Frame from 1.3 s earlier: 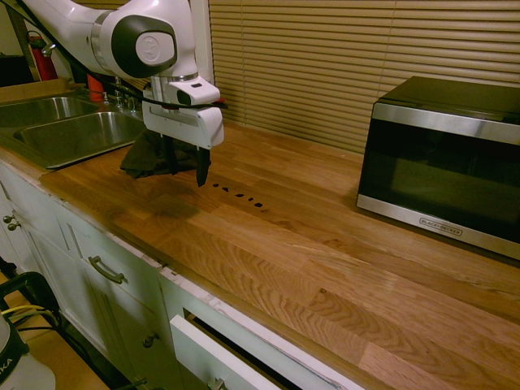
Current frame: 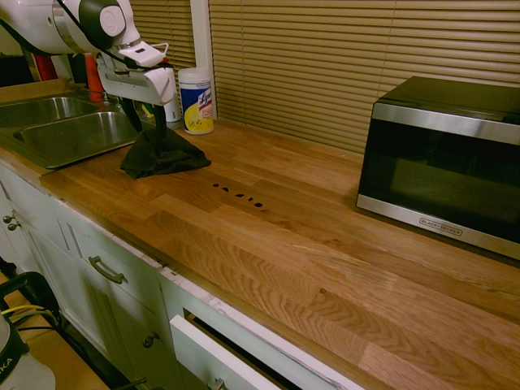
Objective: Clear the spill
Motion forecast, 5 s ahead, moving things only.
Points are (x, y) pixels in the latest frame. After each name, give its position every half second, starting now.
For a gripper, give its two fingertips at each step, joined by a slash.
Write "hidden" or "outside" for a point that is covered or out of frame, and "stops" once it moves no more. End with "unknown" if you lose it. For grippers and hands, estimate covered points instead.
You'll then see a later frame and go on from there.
dark cloth: (163, 154) (163, 154) (164, 154) (164, 154) (165, 154) (170, 156) (178, 160) (192, 169) (211, 177) (233, 185) (255, 193)
gripper: (163, 131)/(141, 125) (157, 129)/(136, 126) (164, 139)/(145, 137) (171, 145)/(154, 143) (171, 146)/(159, 144) (176, 146)/(171, 145) (185, 151)/(182, 150) (202, 158)/(199, 157) (225, 167)/(222, 166) (258, 181)/(255, 179) (265, 182)/(262, 180)

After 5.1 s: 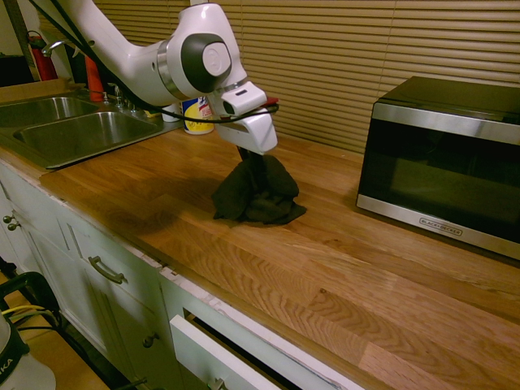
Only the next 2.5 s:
dark cloth: (258, 194) (228, 177) (198, 161) (177, 151) (172, 150) (171, 151)
gripper: (260, 178)/(257, 177) (227, 161)/(224, 160) (197, 144)/(194, 144) (177, 136)/(174, 135) (170, 134)/(168, 134) (169, 130)/(163, 130)

